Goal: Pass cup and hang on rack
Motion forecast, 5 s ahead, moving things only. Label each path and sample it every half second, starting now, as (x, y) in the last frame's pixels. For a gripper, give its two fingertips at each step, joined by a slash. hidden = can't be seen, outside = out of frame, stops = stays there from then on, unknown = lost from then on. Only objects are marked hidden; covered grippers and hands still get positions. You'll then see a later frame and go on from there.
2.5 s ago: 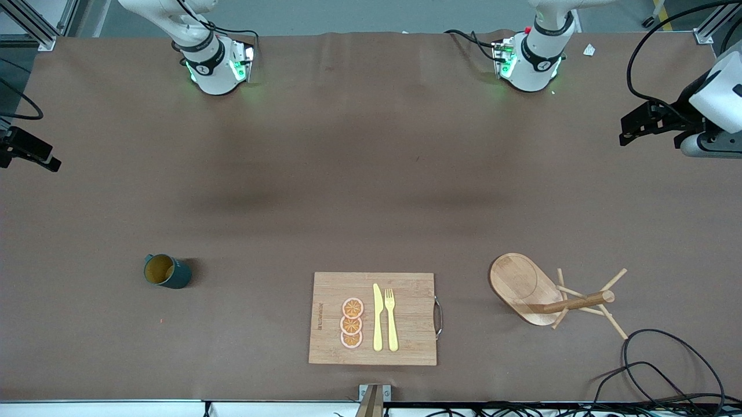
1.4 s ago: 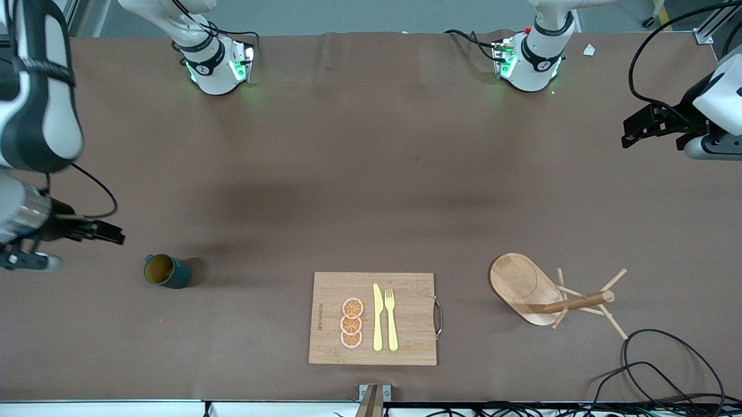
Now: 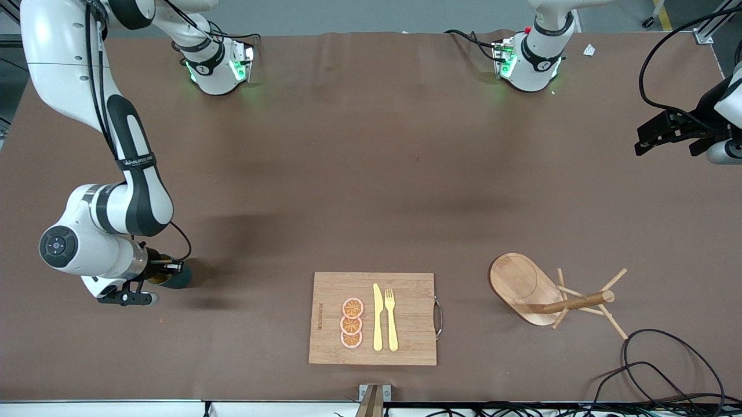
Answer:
dark teal mug: (167, 271) (194, 275) (261, 267) (339, 244) (390, 228) (420, 223) stops
robot's left gripper: (638, 152)/(688, 152) (641, 152)/(691, 152) (647, 153)/(697, 152) (646, 153)/(697, 152) (644, 154)/(693, 154) (644, 157)/(694, 156) (638, 163)/(687, 162) (615, 162)/(664, 161) (541, 160)/(587, 152) (476, 159)/(518, 144) (412, 163)/(442, 141)
robot's right gripper: (173, 270)/(177, 270) (191, 274)/(192, 274) (266, 263)/(268, 263) (366, 229)/(367, 229) (418, 216)/(419, 216) (419, 215)/(426, 216) (387, 231)/(417, 235) (245, 287)/(282, 294) (128, 293)/(164, 301) (57, 270)/(96, 276) (14, 222)/(58, 227)

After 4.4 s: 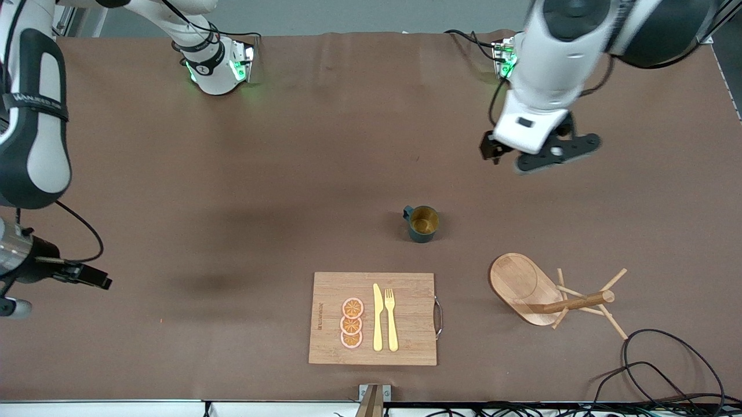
robot's left gripper: (496, 160)/(540, 147) (425, 162)/(458, 140) (402, 169)/(429, 148) (399, 182)/(424, 159) (395, 195)/(418, 173) (391, 206)/(413, 185) (400, 216)/(415, 201) (400, 220)/(413, 207) (404, 222)/(415, 212) (407, 220)/(412, 215) (402, 229)/(406, 224)
robot's right gripper: (69, 278)/(107, 285) (29, 236)/(71, 240) outside/(40, 206) (6, 175)/(52, 179) outside/(41, 180) outside/(42, 185) outside/(49, 185) (5, 184)/(55, 182) stops

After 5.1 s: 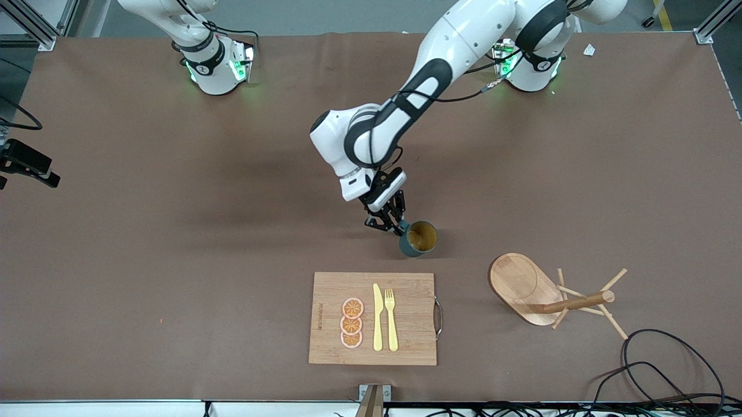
dark teal mug: (417, 239) (425, 249) (445, 268) (476, 284) (498, 291) (513, 282) (529, 280) (544, 280) (559, 281) stops
robot's left gripper: (400, 233)/(404, 228) (405, 245)/(408, 239) (426, 262)/(428, 254) (466, 279)/(467, 271) (492, 288)/(492, 279) (511, 274)/(512, 266) (532, 273)/(532, 265) (555, 273)/(555, 264) (571, 278)/(569, 269) stops

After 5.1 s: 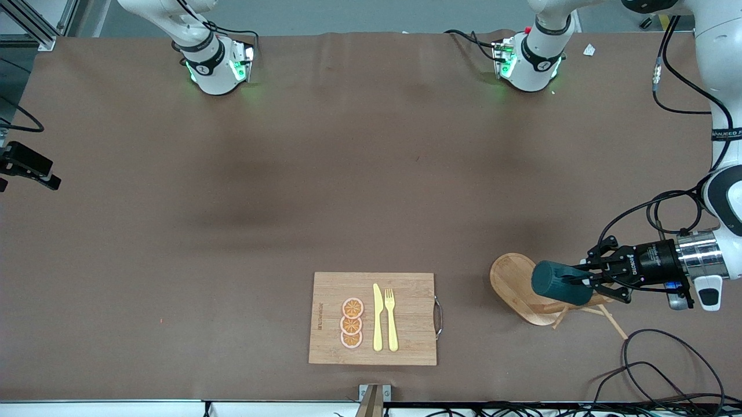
robot's left gripper: (570, 281)/(569, 272) (571, 288)/(567, 265) (586, 295)/(579, 255) (578, 276)/(584, 241) (594, 244)/(623, 220) (651, 203)/(698, 189) (640, 152)/(693, 145) (632, 141)/(681, 137) (625, 137)/(674, 133) (620, 136)/(668, 133) (625, 137)/(674, 134)
robot's right gripper: (6, 187)/(56, 185) (6, 187)/(56, 185) (6, 187)/(56, 185) (5, 187)/(55, 186) (3, 188)/(52, 187) (2, 187)/(50, 187) (7, 178)/(55, 177) (7, 178)/(55, 177) (3, 181)/(51, 180) outside/(43, 176) outside/(39, 176)

